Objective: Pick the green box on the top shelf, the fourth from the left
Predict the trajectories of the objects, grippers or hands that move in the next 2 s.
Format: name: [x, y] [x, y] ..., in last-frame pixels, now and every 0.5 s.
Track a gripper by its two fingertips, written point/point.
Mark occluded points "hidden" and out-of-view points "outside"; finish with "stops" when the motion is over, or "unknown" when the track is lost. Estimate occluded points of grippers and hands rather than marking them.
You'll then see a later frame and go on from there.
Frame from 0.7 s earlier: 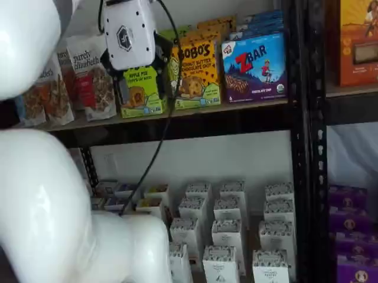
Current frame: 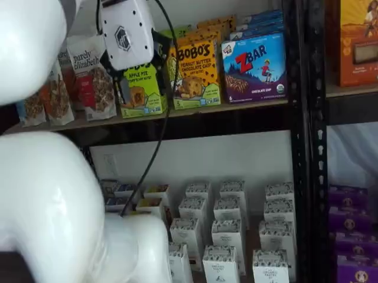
white gripper with black fingers: [126, 103]/[163, 95] [121, 97]/[156, 90] [116, 93]/[147, 87] [109, 90]/[139, 84] [108, 84]/[135, 78]

